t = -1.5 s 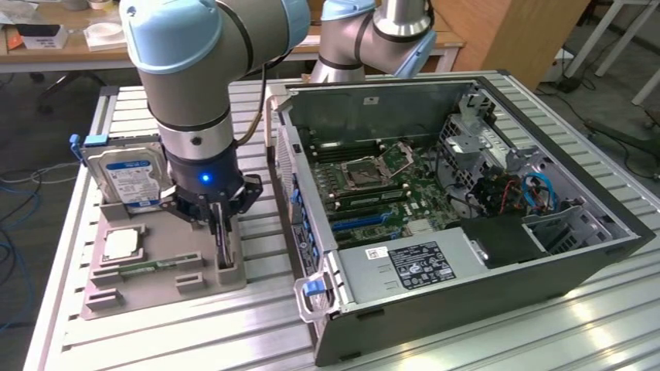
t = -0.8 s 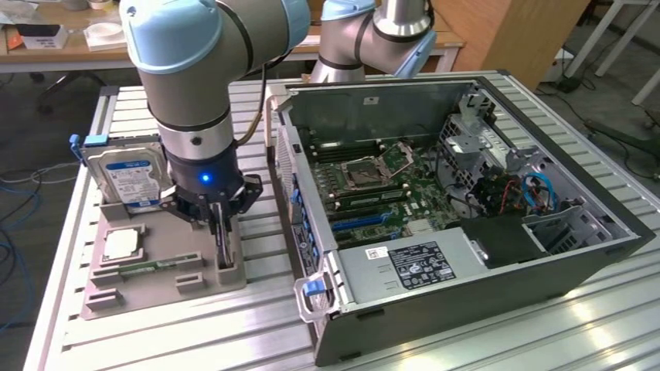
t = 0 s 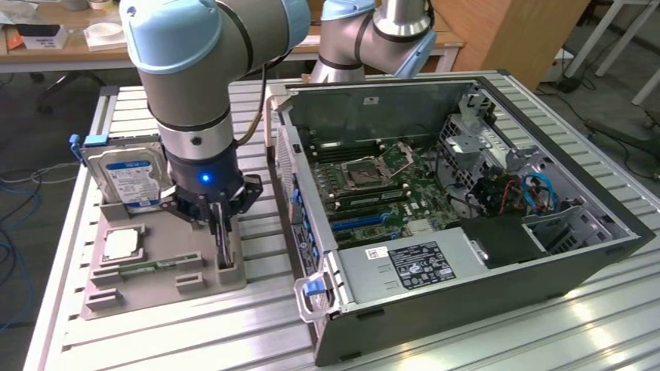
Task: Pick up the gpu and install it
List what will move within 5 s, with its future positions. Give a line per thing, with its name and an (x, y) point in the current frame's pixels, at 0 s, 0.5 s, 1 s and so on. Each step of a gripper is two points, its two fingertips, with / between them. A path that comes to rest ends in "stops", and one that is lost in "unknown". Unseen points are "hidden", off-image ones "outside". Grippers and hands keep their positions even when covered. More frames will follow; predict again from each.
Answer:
graphics card: (222, 226) (221, 224) (221, 222) (220, 220) (220, 218) (220, 217) stops
gripper: (228, 230)/(216, 232) (227, 230)/(216, 232) (227, 227)/(215, 229) (226, 224)/(215, 226) (226, 222)/(214, 224) (226, 220)/(214, 222) stops

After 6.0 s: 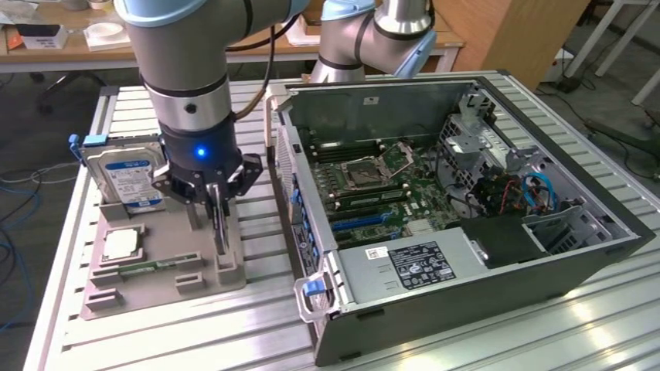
graphics card: (219, 211) (218, 210) (218, 209) (218, 208) (218, 207) (217, 205) (217, 204) (217, 202) stops
gripper: (225, 214)/(213, 216) (225, 213)/(213, 215) (225, 212)/(213, 214) (225, 211)/(212, 213) (224, 209)/(212, 211) (224, 206)/(211, 208) (224, 205)/(211, 207) (223, 204)/(211, 206) stops

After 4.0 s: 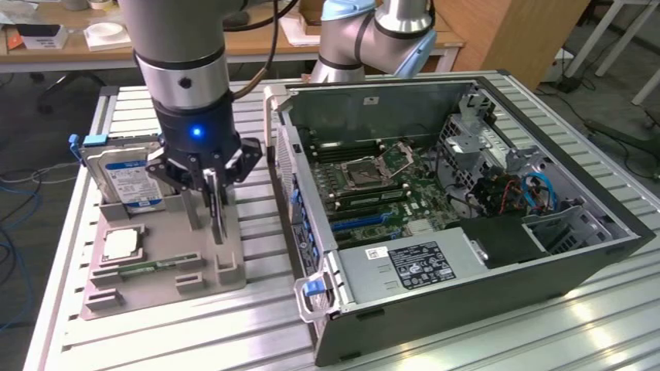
graphics card: (217, 201) (216, 199) (216, 198) (216, 196) (215, 194) (215, 192) (214, 190) (214, 189) stops
gripper: (223, 203)/(211, 205) (223, 201)/(210, 203) (223, 199)/(210, 201) (222, 198)/(209, 200) (222, 196)/(209, 198) (222, 195)/(209, 197) (221, 193)/(208, 195) (221, 191)/(208, 193) stops

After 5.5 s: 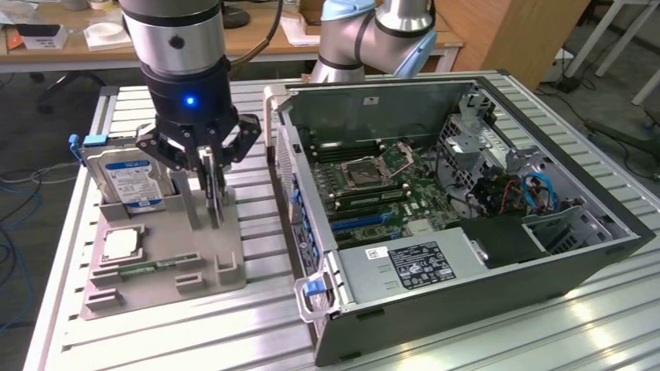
graphics card: (213, 183) (212, 181) (212, 181) (212, 180) (212, 178) (212, 176) (211, 175) (211, 174) stops
gripper: (220, 185)/(207, 187) (220, 184)/(206, 186) (220, 183)/(206, 185) (219, 182)/(206, 184) (219, 180)/(205, 182) (219, 179)/(205, 181) (219, 178)/(205, 180) (218, 176)/(205, 178) stops

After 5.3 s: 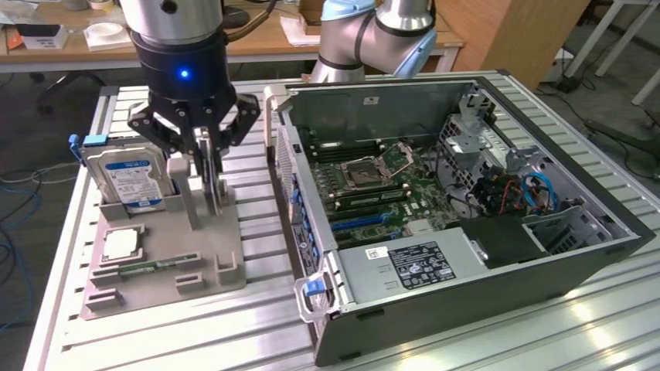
graphics card: (210, 168) (210, 166) (209, 164) (209, 162) (209, 160) (208, 158) (208, 155) (207, 152) (207, 150) stops
gripper: (217, 171)/(203, 173) (217, 169)/(203, 171) (217, 167)/(202, 169) (216, 165)/(202, 167) (216, 163)/(201, 165) (216, 161)/(201, 163) (215, 159)/(201, 161) (215, 157)/(200, 159) (214, 155)/(200, 157) stops

